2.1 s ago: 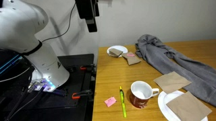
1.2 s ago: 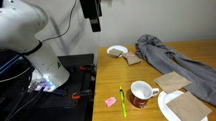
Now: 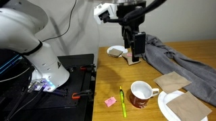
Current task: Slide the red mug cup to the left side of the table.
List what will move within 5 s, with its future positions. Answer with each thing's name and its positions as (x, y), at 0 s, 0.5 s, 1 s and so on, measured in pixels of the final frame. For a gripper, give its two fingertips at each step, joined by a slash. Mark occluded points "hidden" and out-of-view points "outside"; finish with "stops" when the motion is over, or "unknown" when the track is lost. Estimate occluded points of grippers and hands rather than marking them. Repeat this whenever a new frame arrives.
gripper: (136, 61)/(128, 49) (139, 67)/(130, 56) (135, 72)/(129, 61) (133, 78)/(126, 67) (135, 83)/(128, 73) (139, 90)/(130, 78) (137, 90)/(129, 78) (139, 88)/(130, 77) (142, 85)/(133, 74) (141, 89)/(134, 80) (138, 89)/(136, 86)

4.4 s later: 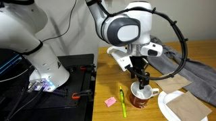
red mug: (141, 94) (141, 93) (141, 92) (137, 84) (131, 72) (128, 66) (126, 61) (125, 60) stops
gripper: (142, 88)/(133, 78) (138, 89)/(135, 85) (137, 87)/(136, 86) (133, 80)/(132, 79) (127, 69)/(126, 68) (123, 60)/(122, 60) (122, 57)/(121, 57) (121, 57)/(120, 57) (121, 58)/(119, 57) (124, 57)/(118, 54) (126, 52)/(117, 47)

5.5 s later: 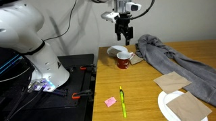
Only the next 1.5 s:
gripper: (127, 45)/(120, 41) (126, 40)/(120, 35) (125, 36)/(121, 30) (124, 35)/(120, 30)

